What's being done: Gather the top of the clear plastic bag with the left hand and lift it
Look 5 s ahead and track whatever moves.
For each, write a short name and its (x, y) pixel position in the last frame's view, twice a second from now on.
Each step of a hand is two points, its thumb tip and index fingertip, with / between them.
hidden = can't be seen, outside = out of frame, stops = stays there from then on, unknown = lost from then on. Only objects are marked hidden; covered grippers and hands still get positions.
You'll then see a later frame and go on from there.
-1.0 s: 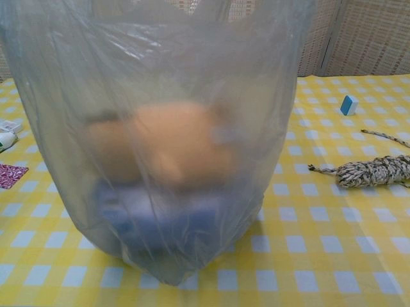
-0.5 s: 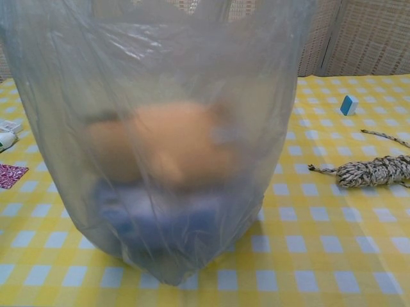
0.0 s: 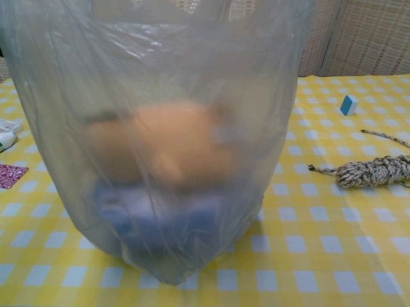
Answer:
clear plastic bag with contents: (161, 123) (161, 123) (161, 123) (165, 125) (175, 133) (179, 137) (179, 138) (181, 140) (185, 136) (185, 140) (186, 143)
black five-fingered robot hand: outside outside (7, 109)/(42, 0) (30, 129)/(106, 0) (78, 146)/(176, 27) (98, 145)/(207, 26) (83, 134)/(222, 26) (124, 116)/(250, 0) (165, 68)/(261, 0) (191, 98)/(290, 1) (209, 111)/(314, 4)

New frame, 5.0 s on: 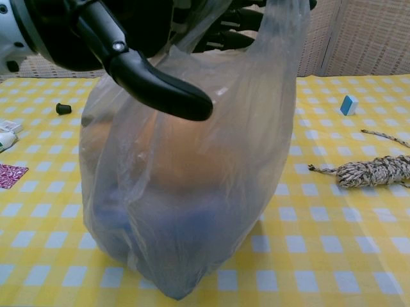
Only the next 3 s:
clear plastic bag with contents: (186, 143) (192, 144) (193, 145) (190, 146) (183, 150) (176, 152) (169, 128)
black five-fingered robot hand: (209, 111)/(314, 4) (224, 66)/(344, 2) (242, 15)/(348, 0) (250, 4)/(337, 0) (248, 0)/(299, 0) (229, 0)/(250, 0) outside

